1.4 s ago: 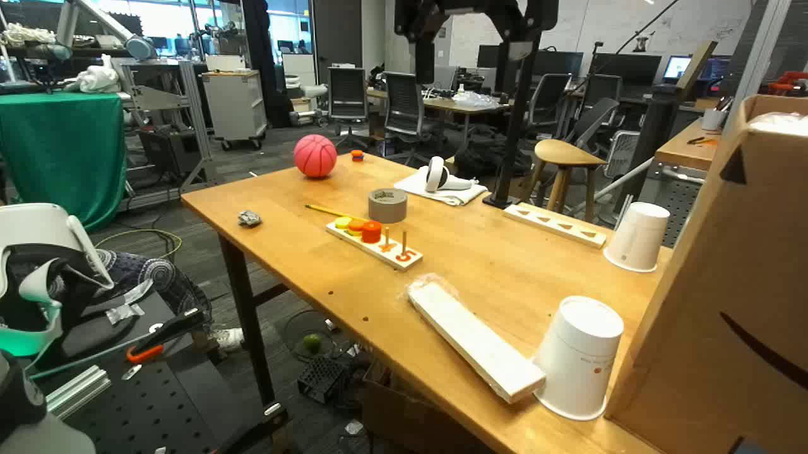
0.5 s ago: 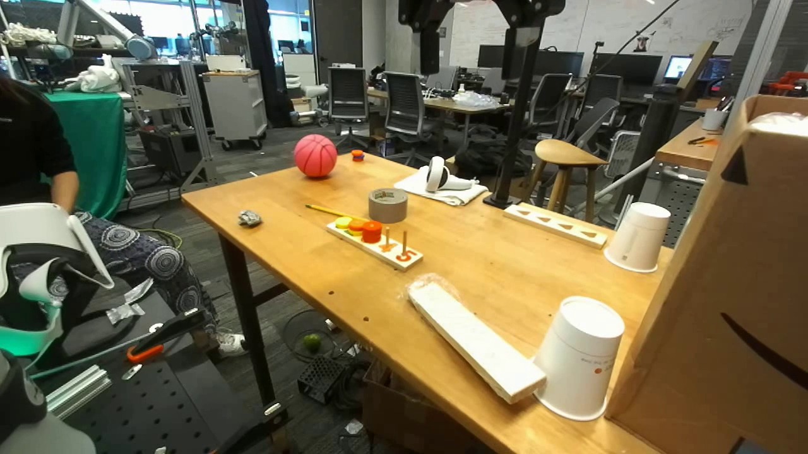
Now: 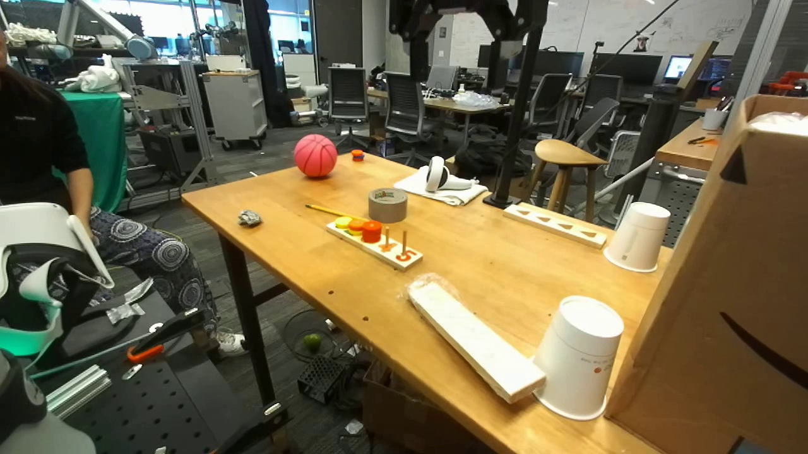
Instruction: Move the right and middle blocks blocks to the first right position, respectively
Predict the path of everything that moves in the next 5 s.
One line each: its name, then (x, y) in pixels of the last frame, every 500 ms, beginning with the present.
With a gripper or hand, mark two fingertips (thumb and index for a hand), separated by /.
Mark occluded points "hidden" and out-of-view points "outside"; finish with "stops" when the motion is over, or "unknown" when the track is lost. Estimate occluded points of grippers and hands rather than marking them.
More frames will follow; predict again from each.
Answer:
gripper: (497, 88)/(423, 84) (424, 113)/(369, 105) (383, 144)/(336, 138) (359, 169)/(312, 164) (362, 180)/(317, 181) (373, 197)/(335, 205) (383, 208)/(354, 222) (390, 207)/(365, 224) (394, 216)/(368, 234) (397, 221)/(368, 238) (400, 220)/(369, 236)

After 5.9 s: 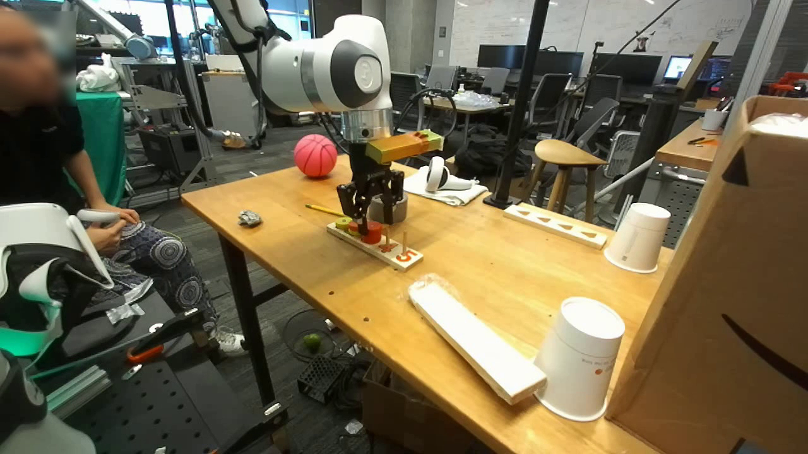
red ring block: (371, 227) (380, 228) (390, 224) (403, 214) (417, 204) (437, 207) (436, 212) (431, 216) stops
red ring block: (371, 233) (380, 234) (391, 231) (404, 221) (418, 211) (438, 213) (437, 219) (431, 223) stops
wooden peg board: (374, 243) (382, 246) (389, 247) (393, 246) stops
human hand on the right: (120, 218)/(138, 223) (120, 218)/(138, 223) (118, 219)/(137, 223) (112, 220)/(137, 222) (106, 222)/(136, 222) stops
gripper: (388, 223)/(364, 234) (390, 230)/(375, 236) (397, 228)/(383, 235) (405, 220)/(390, 227) (426, 206)/(411, 214) (451, 208)/(435, 216) (449, 213)/(430, 220) (439, 220)/(419, 226) (441, 216)/(422, 223) (445, 224)/(425, 231) (442, 226)/(421, 232)

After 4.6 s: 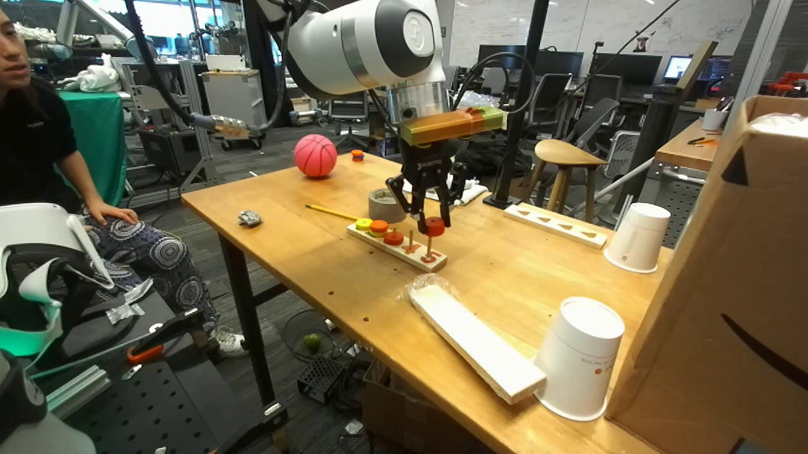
red ring block: (433, 223) (429, 222) (427, 221) (430, 222) (432, 222) (432, 223) (428, 223) (423, 223) (416, 228) (407, 235) (399, 262)
gripper: (445, 226)/(425, 232) (441, 225)/(420, 230) (438, 226)/(418, 231) (441, 226)/(421, 231) (444, 225)/(424, 231) (445, 226)/(425, 231) (444, 227)/(423, 232) (435, 228)/(414, 231) (434, 228)/(412, 231) (436, 229)/(409, 232) (443, 230)/(395, 235)

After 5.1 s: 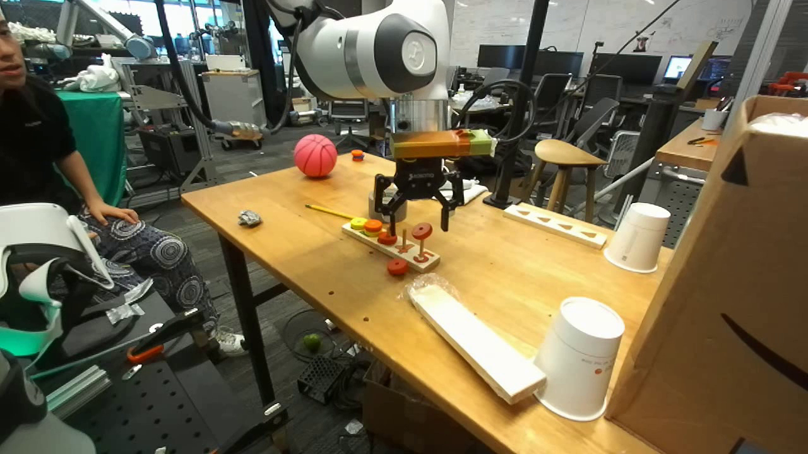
red ring block: (422, 231) (422, 231) (422, 231) (422, 231) (422, 231) (422, 231) (422, 231) (422, 231) (422, 233) (420, 252) (420, 253)
gripper: (443, 230)/(395, 235) (442, 229)/(394, 234) (455, 208)/(410, 220) (445, 208)/(423, 214) (431, 213)/(423, 215) (423, 222)/(414, 225) (420, 223)/(410, 225) (422, 223)/(412, 225) (423, 226)/(414, 228) stops

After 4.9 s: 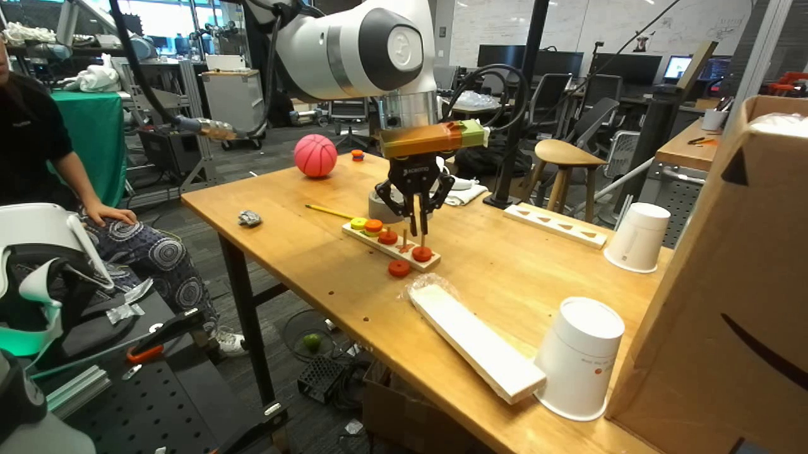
gripper: (424, 233)/(415, 235) (421, 233)/(411, 235) (407, 233)/(397, 235) (399, 236)/(386, 238) (404, 245)/(368, 251) (412, 235)/(376, 239) (417, 236)/(377, 240) (401, 246)/(364, 244) (403, 246)/(363, 235) (412, 254)/(372, 242) (410, 261)/(372, 249)

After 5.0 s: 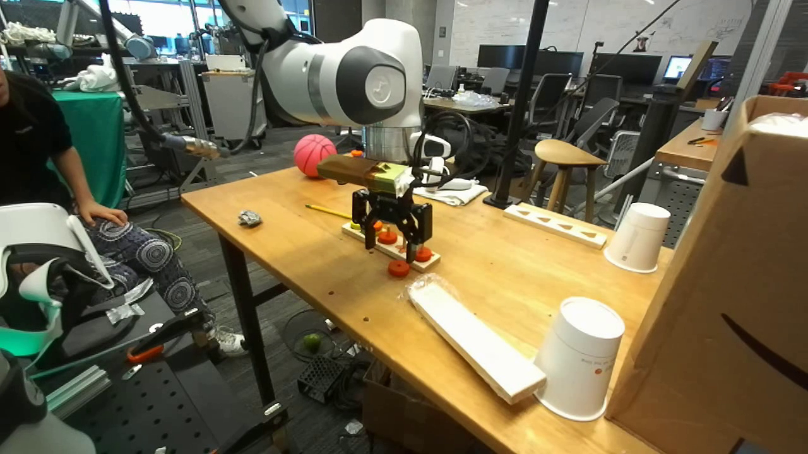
red ring block: (399, 267) (399, 267) (400, 267) (401, 267) (404, 266) (410, 263) (417, 250) (423, 224) (423, 214) (421, 220) (420, 225)
gripper: (410, 261)/(372, 249) (406, 271)/(371, 259) (406, 274)/(372, 263) (412, 272)/(384, 263) (417, 271)/(398, 265) (420, 269)/(401, 263) (431, 251)/(411, 248) (438, 223)/(418, 223) (435, 209)/(415, 209) (432, 218)/(412, 218) (430, 228)/(410, 227)

